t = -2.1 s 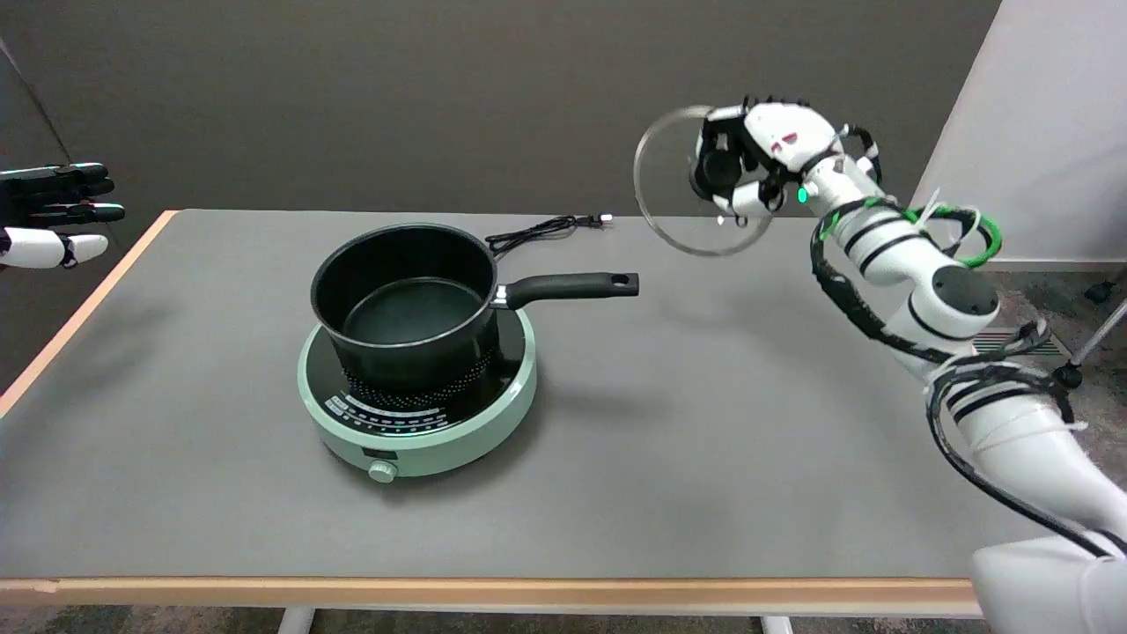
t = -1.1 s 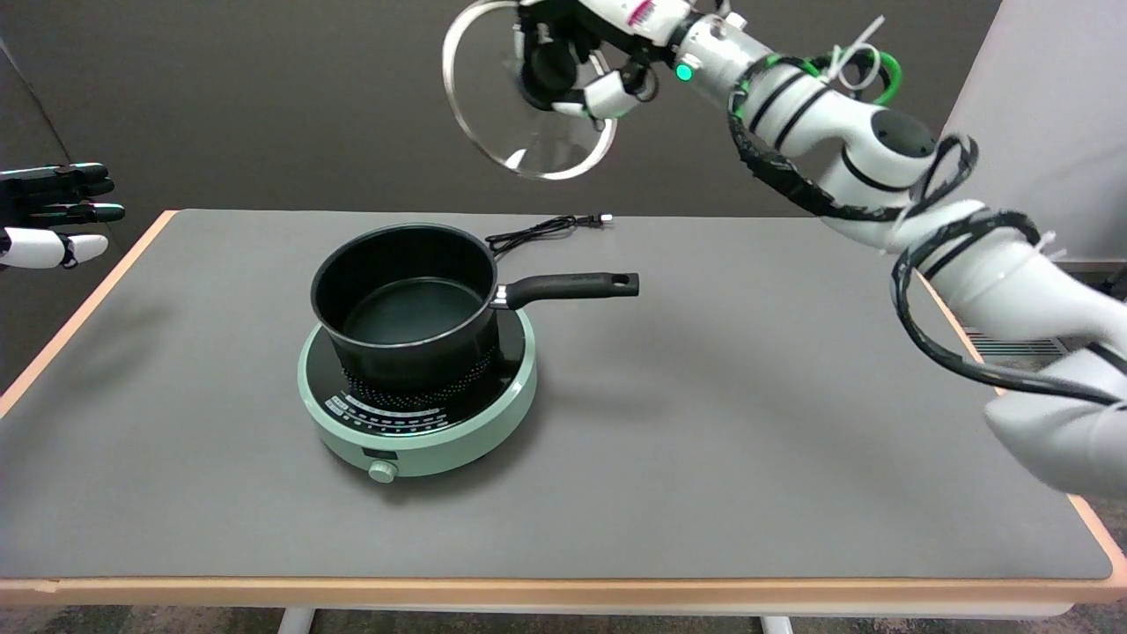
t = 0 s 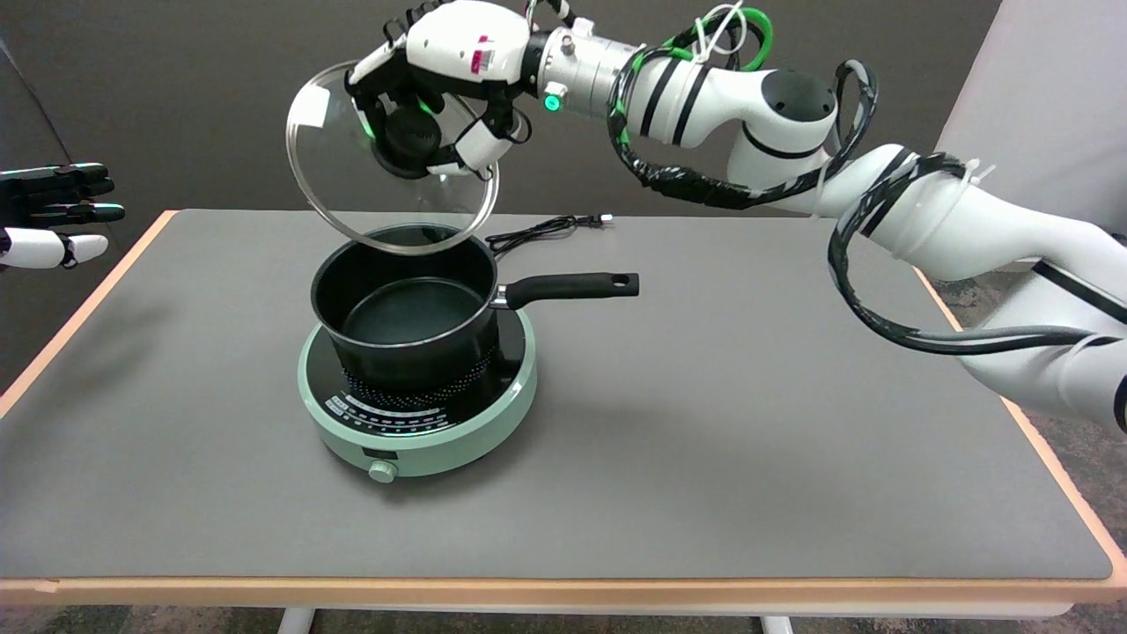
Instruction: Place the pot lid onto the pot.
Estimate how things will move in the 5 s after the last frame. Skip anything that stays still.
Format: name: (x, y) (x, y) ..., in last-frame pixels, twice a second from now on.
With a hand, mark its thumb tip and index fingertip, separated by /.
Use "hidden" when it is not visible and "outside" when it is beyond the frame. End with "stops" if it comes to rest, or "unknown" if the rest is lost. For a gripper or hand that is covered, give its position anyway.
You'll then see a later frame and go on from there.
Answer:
glass pot lid with black knob: (393, 157) (396, 183) (389, 198) (392, 232) (404, 255) (417, 264) (414, 255) (403, 275) (399, 280) stops
right robot hand: (433, 169)/(377, 146) (435, 195)/(377, 174) (429, 203)/(367, 187) (429, 226)/(369, 215) (435, 243)/(377, 235) (442, 248)/(384, 241) (435, 240)/(380, 231) (426, 257)/(370, 247) (422, 262)/(365, 252) (422, 265)/(366, 256) (426, 267)/(370, 260)

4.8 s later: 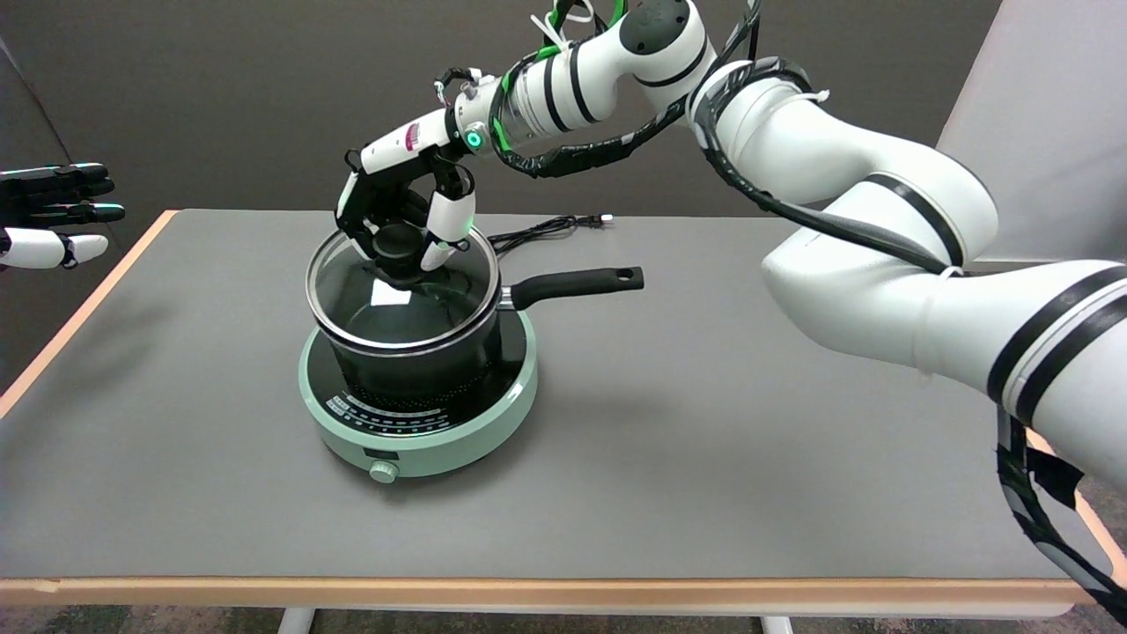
glass pot lid with black knob: (403, 285) (405, 287) (402, 291) (400, 294) (400, 296) (400, 298) (400, 301) (395, 311) (388, 314) stops
right robot hand: (424, 266)/(370, 259) (428, 269)/(372, 262) (426, 270)/(368, 267) (424, 271)/(364, 271) (424, 273)/(363, 276) (423, 273)/(363, 278) (420, 272)/(358, 277) (413, 272)/(352, 276) (406, 274)/(348, 272) (409, 272)/(348, 263) (412, 274)/(334, 246)

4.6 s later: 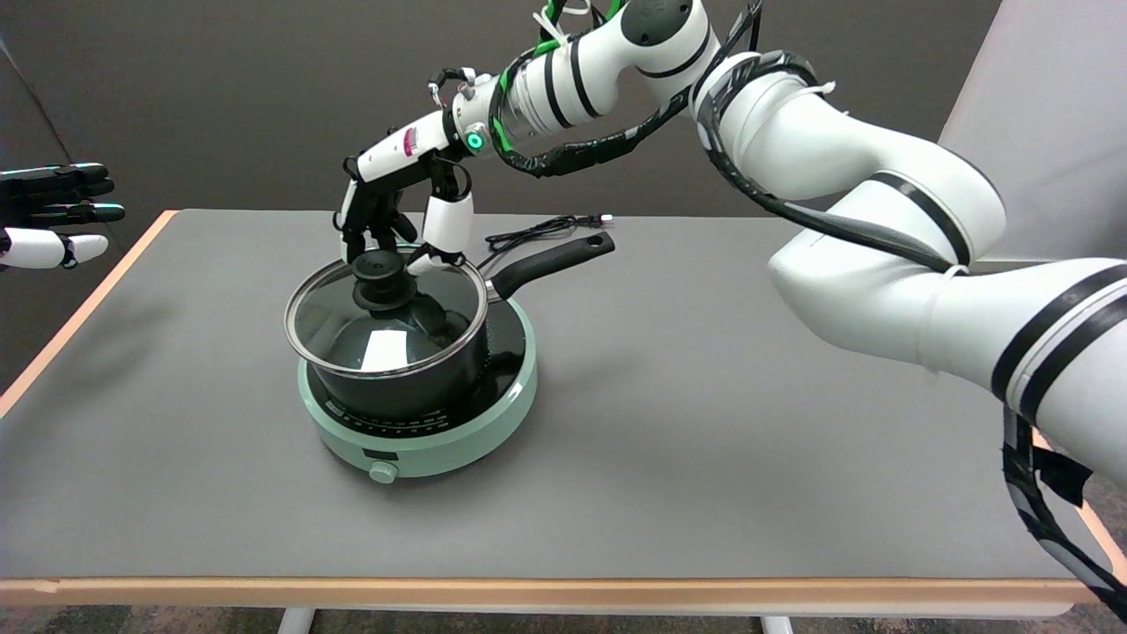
right robot hand: (410, 271)/(349, 261) (413, 274)/(330, 242) (415, 278)/(312, 224) (384, 279)/(283, 208) (355, 279)/(266, 202) (343, 285)/(261, 206) (343, 290)/(266, 208) (350, 292)/(281, 210) (352, 289)/(285, 208) (344, 276)/(254, 189) (370, 234)/(287, 147)

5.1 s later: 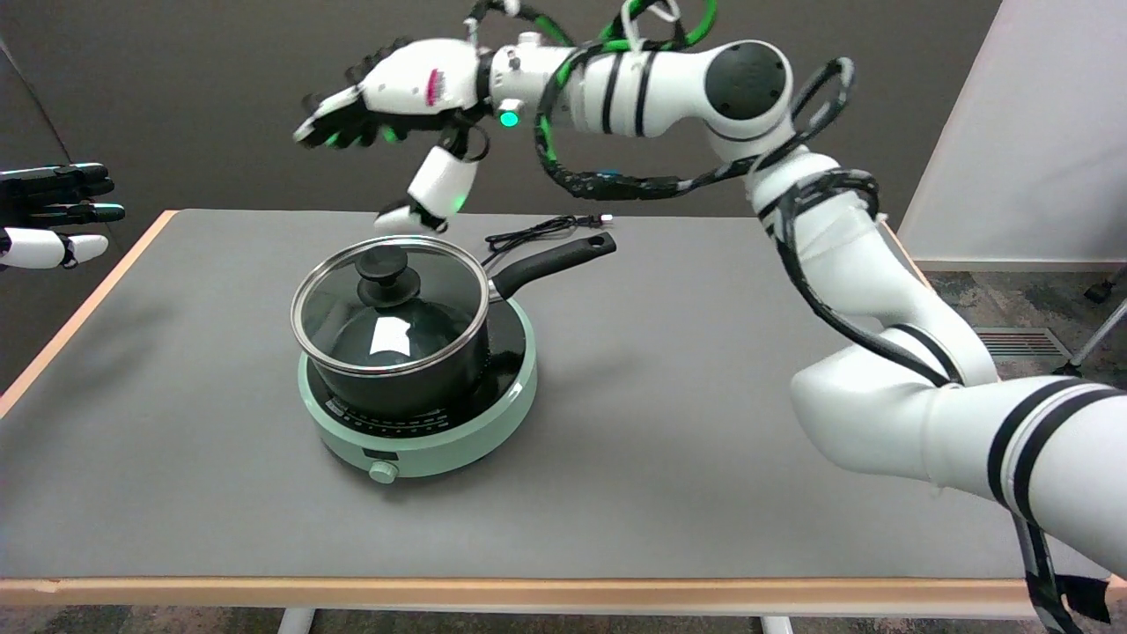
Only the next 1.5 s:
right robot hand: (377, 224)/(298, 137) (503, 129)/(488, 69) (629, 33)/(678, 0) (741, 9)/(792, 0)

